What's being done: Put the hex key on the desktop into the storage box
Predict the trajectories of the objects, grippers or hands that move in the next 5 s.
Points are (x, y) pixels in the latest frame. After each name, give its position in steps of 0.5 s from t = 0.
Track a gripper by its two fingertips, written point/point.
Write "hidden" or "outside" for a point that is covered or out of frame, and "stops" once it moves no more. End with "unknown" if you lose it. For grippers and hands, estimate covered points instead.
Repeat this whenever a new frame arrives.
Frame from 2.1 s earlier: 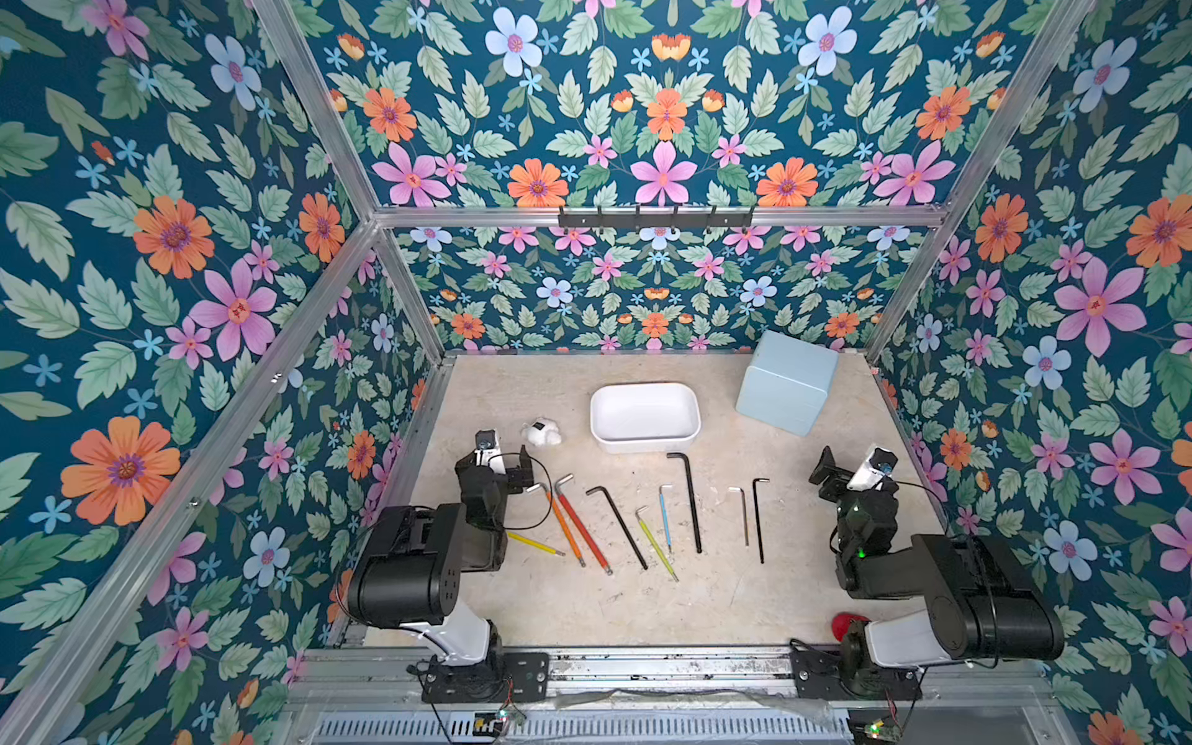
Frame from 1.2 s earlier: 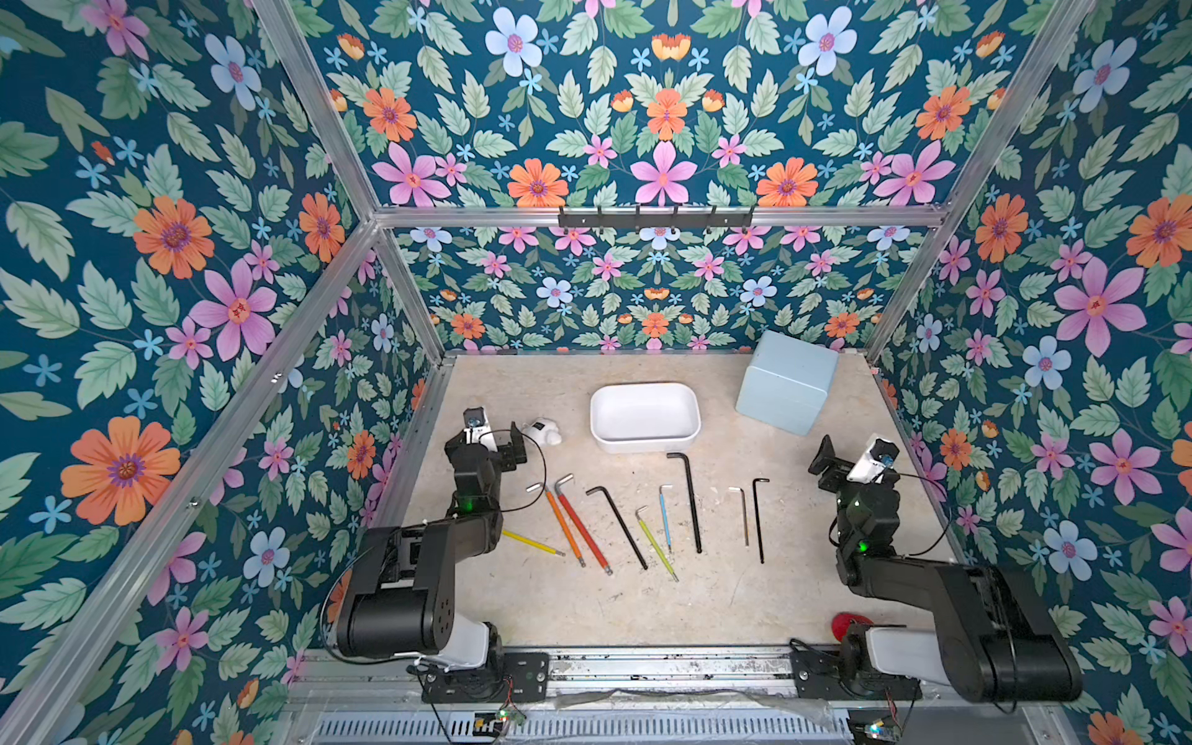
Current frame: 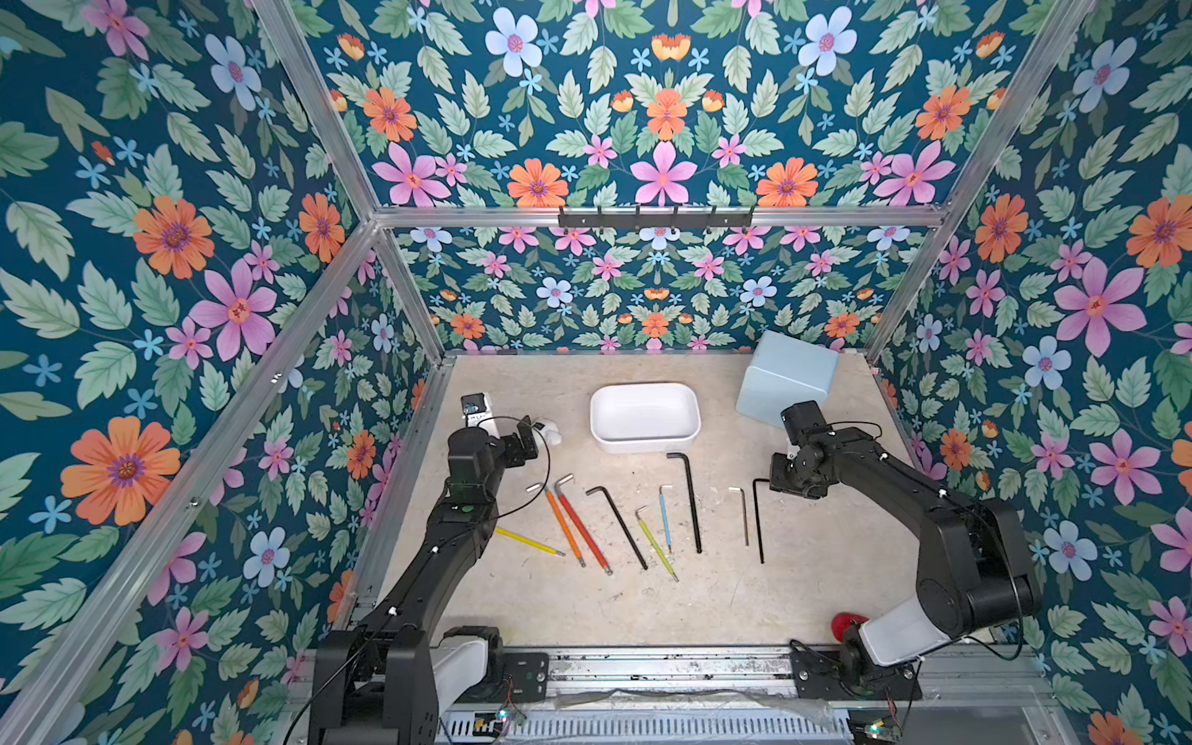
thin black hex key: (758, 518) (758, 518) (758, 518) (759, 519) (757, 489) (731, 456) (692, 435) (654, 413) (650, 419) stops
right gripper: (769, 490)/(782, 479) (756, 502)/(774, 497) (751, 508)/(766, 507) (752, 510)/(762, 510) (749, 482)/(758, 480) (725, 453)/(734, 449) (688, 434)/(697, 430) (652, 415)/(659, 412) (646, 418)/(656, 414) (644, 415)/(658, 409) (676, 407)/(691, 398)

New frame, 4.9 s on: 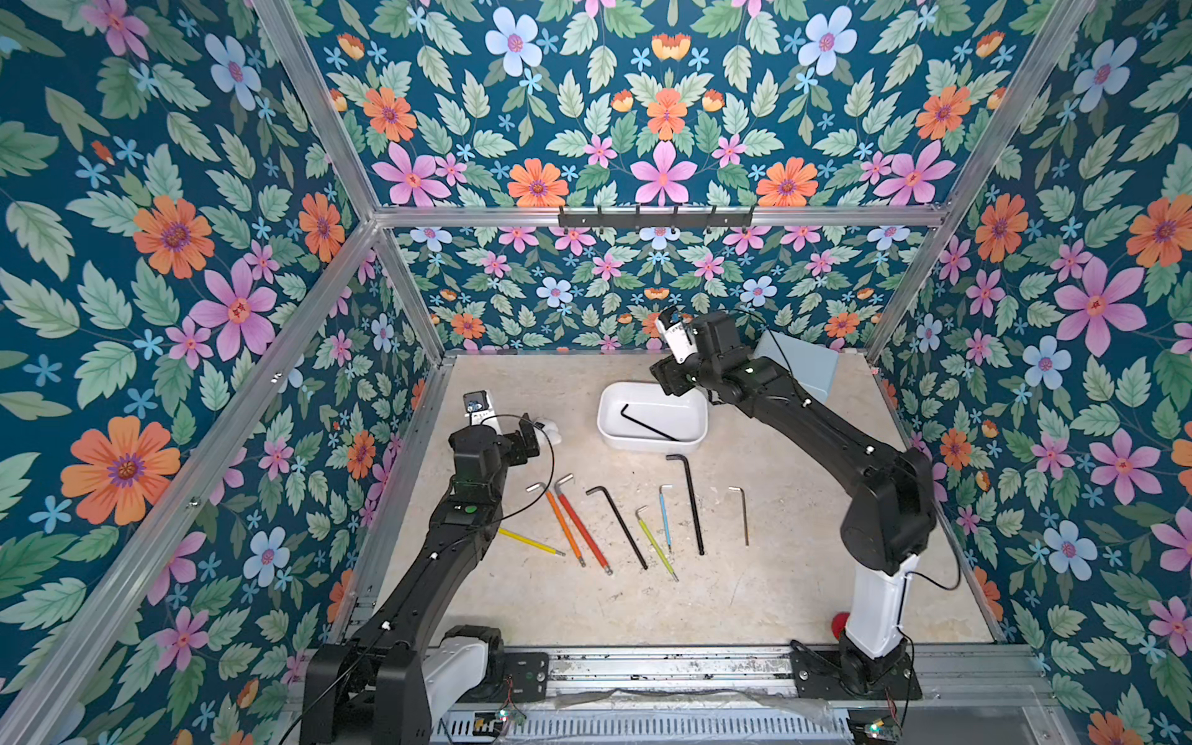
small brown hex key: (743, 514) (743, 514) (743, 514) (745, 514) (747, 514) (736, 498) (705, 459) (674, 420) (656, 410) (657, 423) (658, 425)
right gripper: (659, 391)/(674, 382) (743, 471)/(758, 464) (738, 508)/(756, 507) (740, 510)/(755, 509) (742, 511)/(753, 511) (731, 498)/(740, 497) (702, 462)/(711, 460) (673, 426)/(681, 423) (654, 415)/(662, 412) (651, 424)/(664, 417) (666, 404)/(681, 396)

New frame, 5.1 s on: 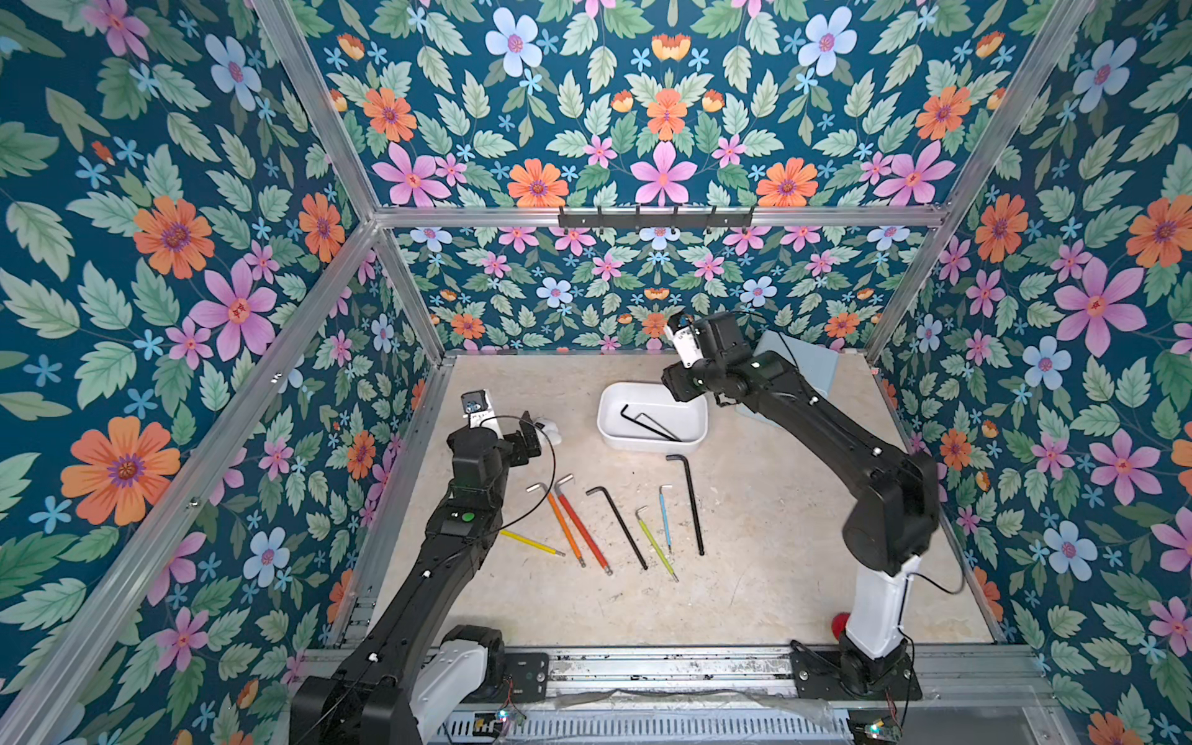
long black hex key: (691, 501) (691, 501) (691, 501) (691, 501) (693, 501) (697, 507) (674, 460) (648, 393) (656, 413) (657, 418) (658, 424)
right gripper: (670, 399)/(685, 391) (706, 463)/(723, 458) (703, 494)/(722, 491) (682, 499)/(702, 497) (689, 499)/(700, 499) (691, 505)/(702, 503) (676, 471)/(685, 466) (652, 406)/(661, 400) (654, 419)/(663, 415) (656, 418)/(667, 412) (658, 416)/(672, 408)

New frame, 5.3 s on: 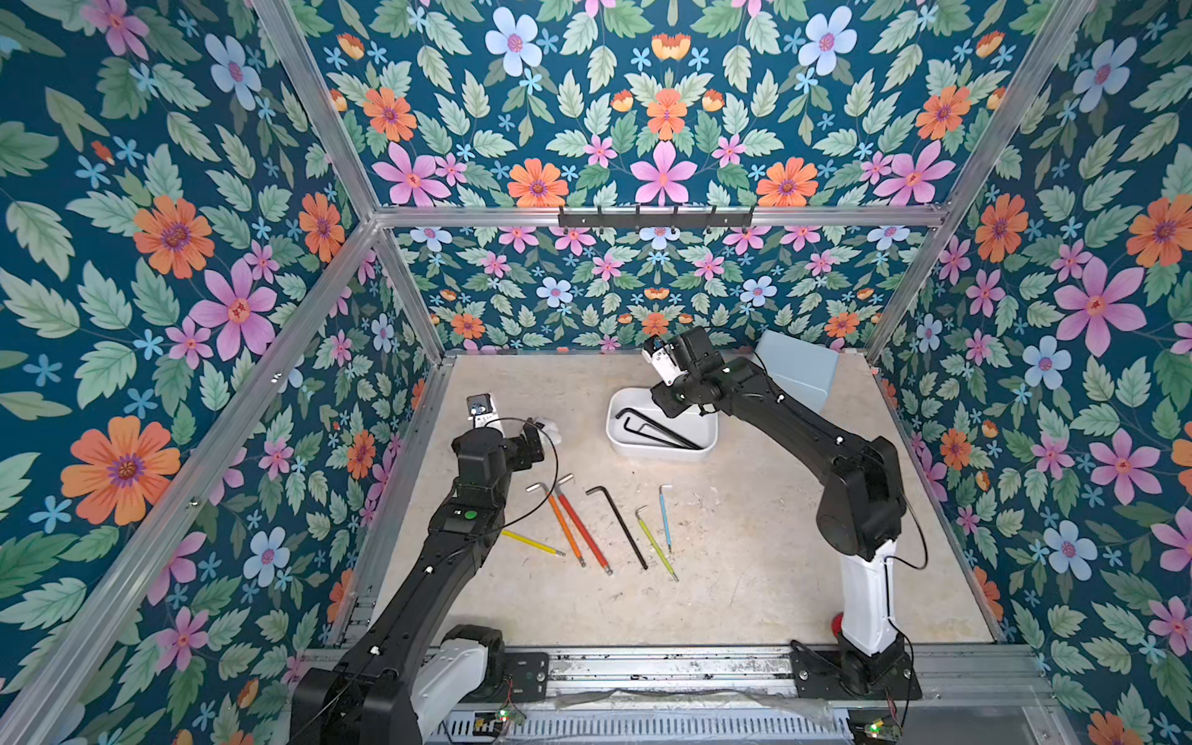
blue hex key: (665, 518) (665, 518) (665, 518) (665, 518) (666, 519) (667, 519) (664, 490) (664, 445) (657, 437) stops
right gripper: (659, 415)/(674, 406) (658, 455)/(674, 448) (656, 494)/(674, 489) (657, 519)/(672, 516) (660, 521)/(670, 519) (661, 520)/(670, 517) (660, 494)/(669, 489) (662, 451)/(669, 445) (654, 440)/(662, 436) stops

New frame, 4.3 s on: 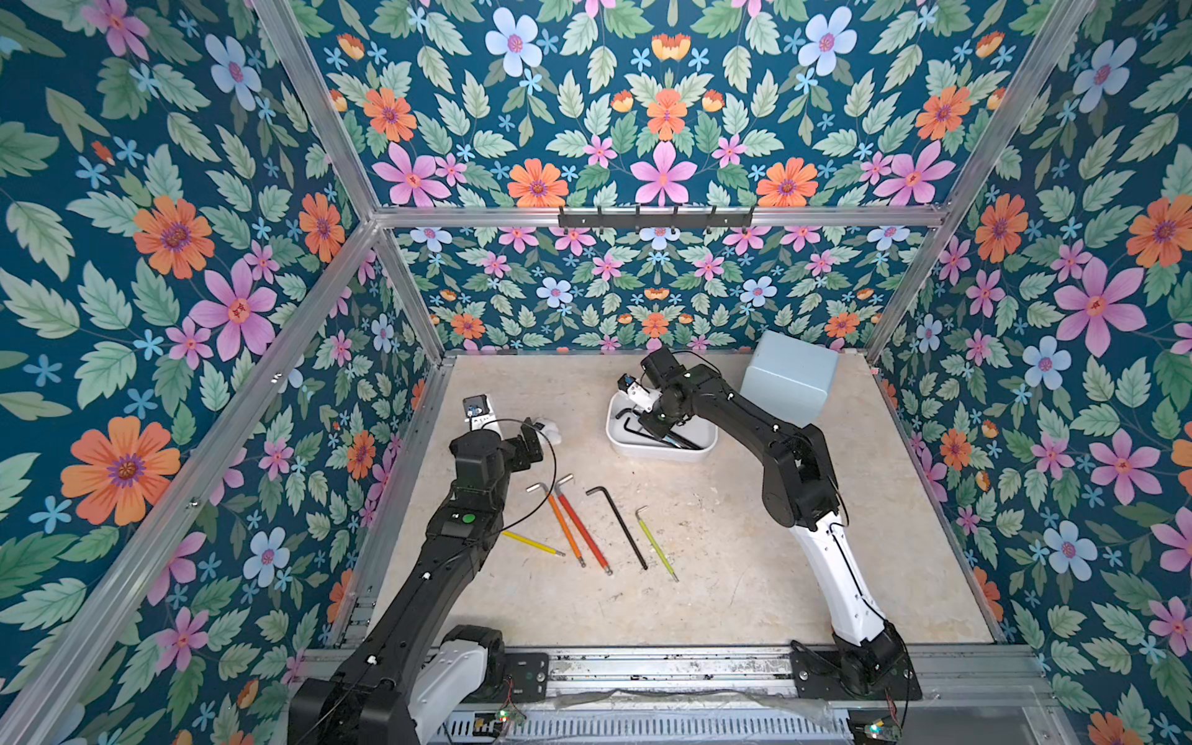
lime green hex key: (656, 542) (656, 542) (656, 542) (656, 542) (656, 542) (656, 542) (656, 542) (656, 544) (658, 535) (659, 500) (660, 465)
right gripper: (650, 434)/(658, 430) (647, 436)/(659, 429) (649, 451)/(663, 443) (653, 469)/(668, 460) (649, 505)/(665, 497) (643, 546)/(661, 538) (644, 548)/(661, 540) (648, 546)/(658, 542) (654, 538)/(661, 533) (656, 503)/(663, 499) (657, 469)/(665, 464)

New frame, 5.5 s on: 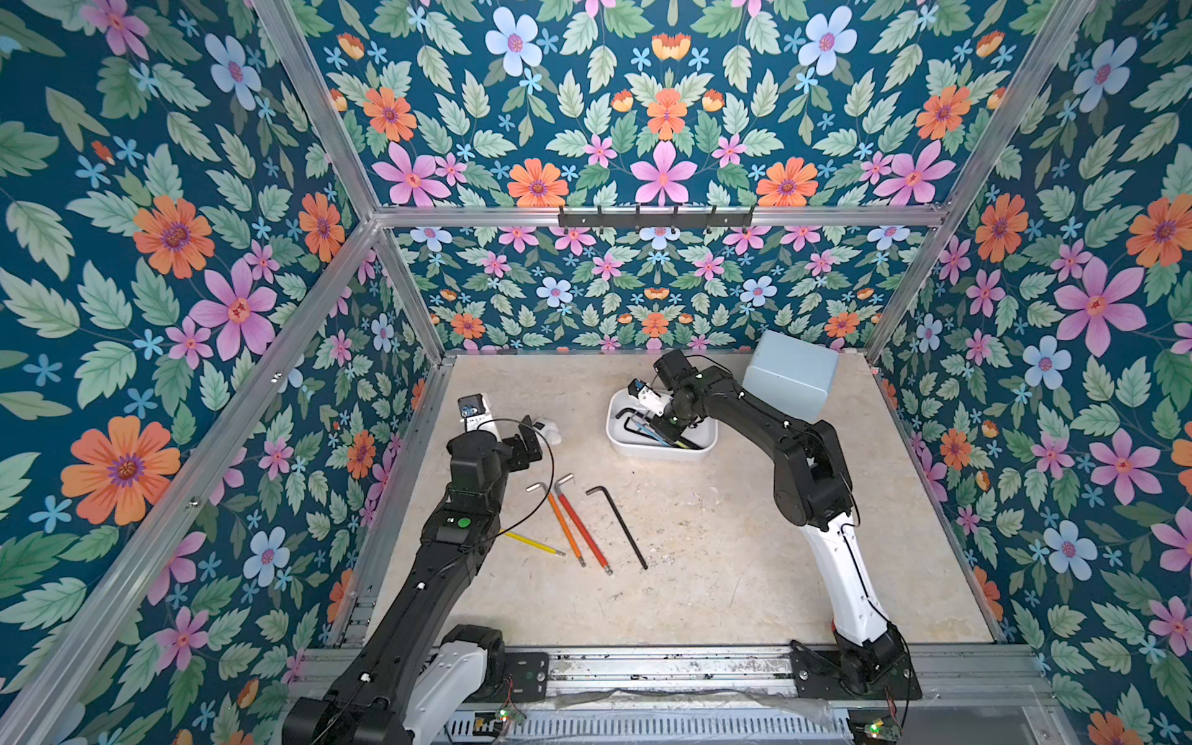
medium black hex key: (620, 523) (620, 523) (620, 523) (620, 523) (620, 523) (620, 523) (625, 510) (629, 497) (649, 454) (669, 412) (667, 425)
right gripper: (659, 434)/(667, 430) (655, 436)/(669, 428) (648, 446)/(664, 437) (627, 511)/(643, 502) (622, 522)/(637, 514) (617, 533)/(631, 527) (624, 521)/(636, 515) (631, 508)/(641, 503) (651, 464)/(659, 458) (670, 419)/(678, 414) (670, 432)/(680, 426)

